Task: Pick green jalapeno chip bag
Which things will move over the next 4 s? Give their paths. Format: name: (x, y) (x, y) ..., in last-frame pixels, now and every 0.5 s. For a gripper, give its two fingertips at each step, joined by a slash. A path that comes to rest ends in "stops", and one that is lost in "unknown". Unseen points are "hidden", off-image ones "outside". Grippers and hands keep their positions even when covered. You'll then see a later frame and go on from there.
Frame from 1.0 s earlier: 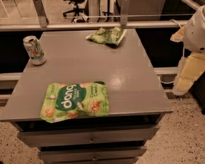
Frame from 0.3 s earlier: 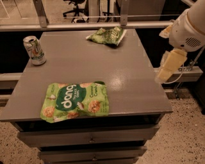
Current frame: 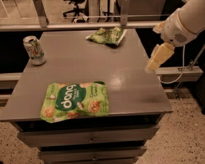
green jalapeno chip bag: (107, 36) (107, 36) (107, 36) (107, 36) (107, 36) (105, 36) (98, 37) (99, 35) (101, 30)
robot gripper with yellow fingers: (147, 71)/(153, 30) (132, 58)/(142, 22) (119, 50)/(132, 19) (112, 47)/(125, 23) (109, 44)/(120, 25) (104, 42)/(112, 28) (103, 40)/(105, 34) (106, 35)/(107, 31) (108, 27)/(109, 22)

